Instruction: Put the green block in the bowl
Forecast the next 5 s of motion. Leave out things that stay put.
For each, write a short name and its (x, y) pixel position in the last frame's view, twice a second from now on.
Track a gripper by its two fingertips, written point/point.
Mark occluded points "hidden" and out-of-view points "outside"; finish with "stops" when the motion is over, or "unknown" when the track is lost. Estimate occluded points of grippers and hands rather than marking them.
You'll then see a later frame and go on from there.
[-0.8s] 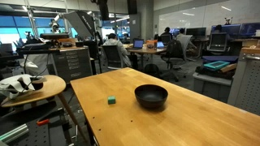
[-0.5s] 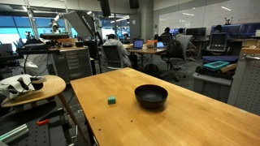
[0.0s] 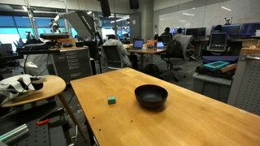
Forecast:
gripper: (135, 8)/(108, 16) (126, 24)/(107, 29) (110, 44)/(102, 46) (102, 56)/(100, 54) (103, 65)/(103, 62) (103, 74)/(101, 70) (100, 82)/(99, 78) (100, 90)/(100, 85) (107, 97)/(106, 91) (111, 105)/(110, 98) (115, 102)/(114, 99)

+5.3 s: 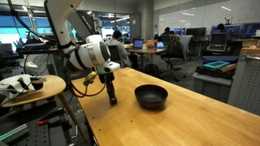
green block: (113, 100) (115, 100) (120, 94) (130, 82) (141, 76) (146, 82) (150, 91) (153, 96) stops
gripper: (115, 102)/(115, 99) (117, 101)/(116, 98) (123, 98)/(122, 94) (134, 85)/(131, 83) (147, 78)/(143, 76) (150, 86)/(146, 83) (156, 94)/(152, 91) (159, 98)/(153, 93) (162, 93)/(154, 86) (165, 85)/(154, 79) (167, 71)/(154, 68)

